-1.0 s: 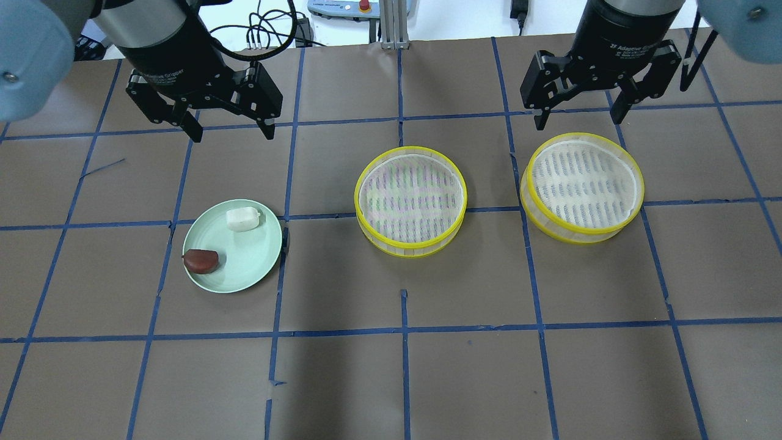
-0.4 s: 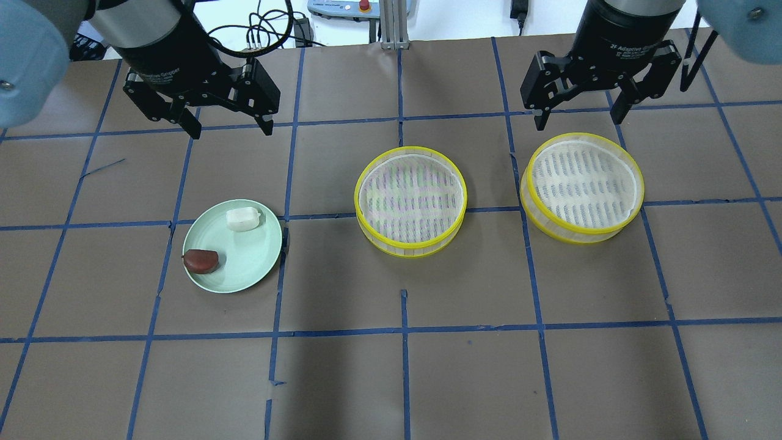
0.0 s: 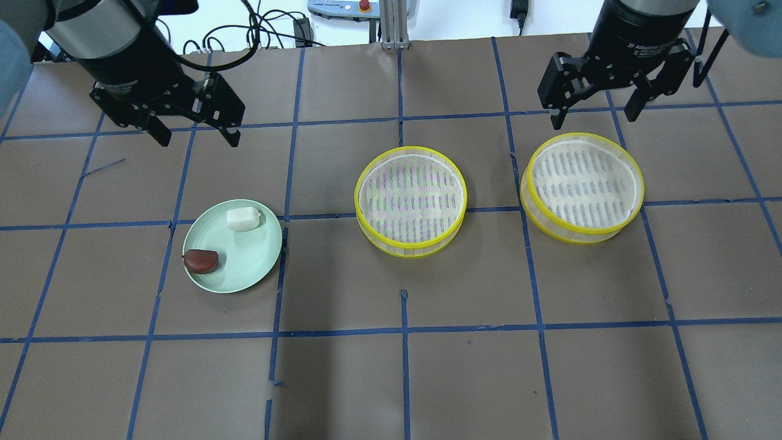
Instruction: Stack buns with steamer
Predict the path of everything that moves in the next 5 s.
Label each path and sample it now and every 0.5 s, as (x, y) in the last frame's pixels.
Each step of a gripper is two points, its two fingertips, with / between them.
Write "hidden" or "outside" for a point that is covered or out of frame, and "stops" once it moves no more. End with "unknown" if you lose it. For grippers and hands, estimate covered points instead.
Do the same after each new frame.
white bun: (243, 219) (243, 219) (243, 219) (241, 218) (255, 216) (310, 210) (365, 203) (397, 223) (409, 229) (409, 229) hidden
yellow-rimmed steamer basket: (582, 188) (582, 188) (582, 188) (582, 188) (582, 184) (582, 170) (582, 157) (559, 145) (494, 146) (419, 160) (407, 179)
robot's left gripper: (173, 143)/(235, 143) (172, 202)/(218, 205) (209, 216)/(246, 219) (222, 221)/(245, 223) (236, 213)/(239, 213) (319, 191)/(322, 190) (381, 187)/(390, 178) (356, 185)/(389, 155) (249, 205)/(292, 197) (187, 250)/(232, 254) (183, 259)/(215, 264)
robot's right gripper: (557, 124)/(624, 118) (592, 136)/(650, 129) (610, 156)/(658, 151) (613, 176)/(656, 170) (614, 187)/(643, 183) (630, 179)/(634, 178) (643, 152)/(647, 152) (615, 141)/(620, 141) (538, 141)/(543, 141) (470, 173)/(474, 174) (463, 187)/(467, 188)

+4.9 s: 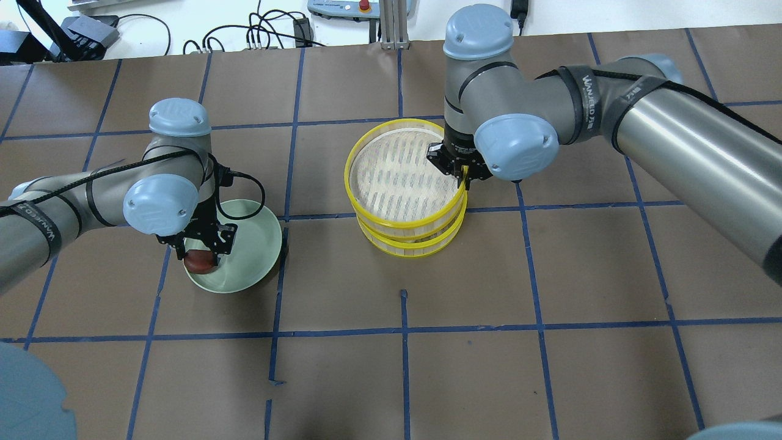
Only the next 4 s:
reddish-brown bun: (200, 260) (204, 252) (229, 220) (276, 197) (381, 155) (393, 173) (411, 204) stops
robot's left gripper: (182, 258)/(215, 263) (195, 254)/(206, 256) (222, 221)/(226, 221) (301, 184)/(305, 181) (377, 156)/(380, 151) (377, 171)/(399, 134) (331, 145)/(368, 107) (219, 115)/(280, 108) (181, 133)/(246, 134)
robot's right gripper: (462, 187)/(466, 187) (466, 188)/(470, 188) (465, 189)/(469, 190) (463, 191)/(472, 192) (464, 175)/(496, 178) (524, 143)/(577, 145) (553, 119)/(617, 116) (550, 122)/(616, 118) (547, 120)/(617, 115)

